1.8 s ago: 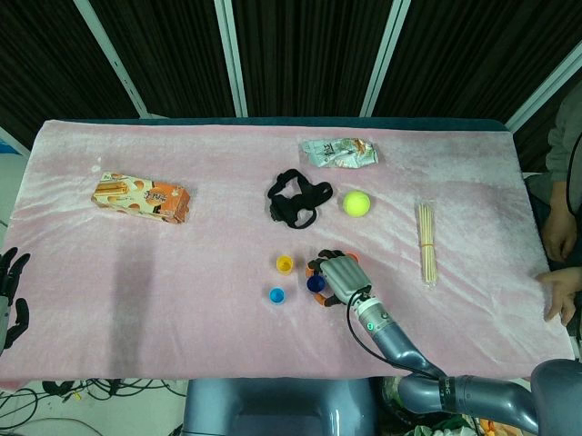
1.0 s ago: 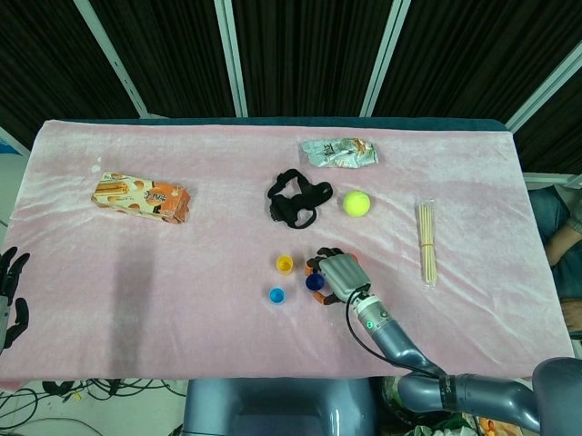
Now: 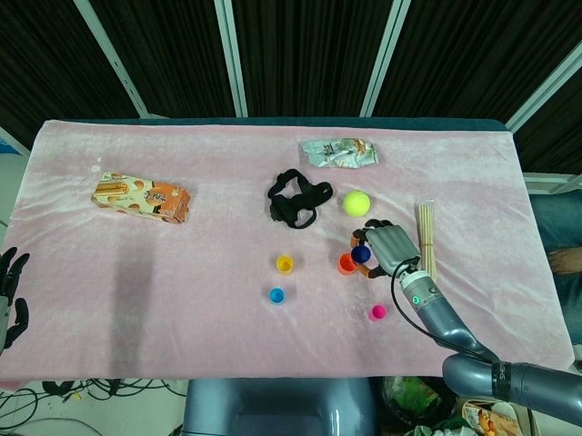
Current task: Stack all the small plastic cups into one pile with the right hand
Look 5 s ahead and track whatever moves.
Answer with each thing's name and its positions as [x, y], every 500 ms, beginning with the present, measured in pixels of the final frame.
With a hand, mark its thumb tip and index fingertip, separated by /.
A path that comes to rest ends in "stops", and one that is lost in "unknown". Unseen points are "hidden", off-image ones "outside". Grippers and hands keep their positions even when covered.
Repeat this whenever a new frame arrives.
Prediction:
dark blue plastic cup: [360, 255] [354, 258] [348, 260] [348, 261] [349, 262] [349, 262] [349, 262] hidden [349, 262] stops
yellow plastic cup: [285, 264] [285, 264] [285, 264] [285, 264] [285, 264] [285, 264] [285, 266] [299, 258] [327, 255] [346, 258] [350, 260]
right robot hand: [358, 264]/[354, 246] [352, 268]/[347, 249] [346, 269]/[340, 249] [337, 270]/[327, 233] [310, 271]/[297, 230] [290, 277]/[278, 246] [284, 278]/[278, 257] [298, 267]/[293, 250] [325, 265]/[320, 247] [344, 268]/[340, 249] [352, 270]/[345, 243]

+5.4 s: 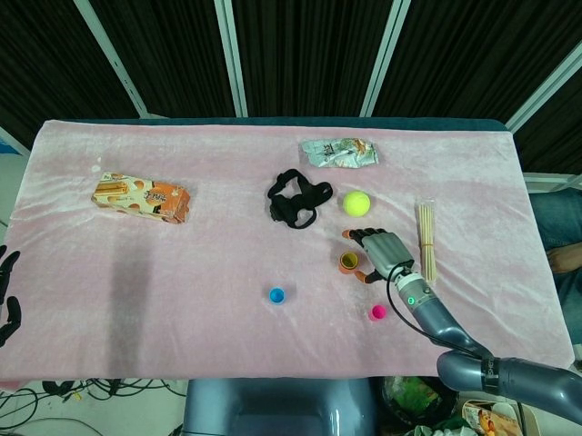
light blue plastic cup: [276, 296] [276, 296] [276, 296] [276, 296] [277, 296] [287, 286] [320, 261] [344, 258] [351, 259] stops
right robot hand: [356, 272]/[344, 234] [331, 283]/[315, 234] [296, 305]/[275, 262] [283, 310]/[266, 277] [280, 306]/[270, 285] [286, 295]/[281, 279] [318, 271]/[313, 254] [343, 267]/[339, 250] [350, 268]/[346, 251] [353, 273]/[343, 239] [366, 298]/[354, 251]

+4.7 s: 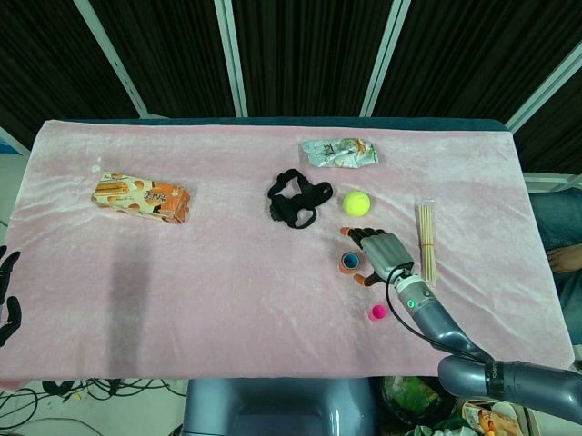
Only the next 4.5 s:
pink plastic cup: [377, 312] [377, 312] [377, 312] [377, 312] [374, 313] [374, 291] [366, 253] [359, 251] [355, 256] [352, 259]
right robot hand: [355, 276]/[342, 231] [374, 312]/[363, 264] [374, 327]/[364, 289] [377, 324]/[372, 300] [372, 322]/[368, 306] [372, 299]/[368, 283] [365, 263]/[360, 246] [357, 259]/[354, 245] [352, 264]/[348, 249] [350, 267]/[346, 252]

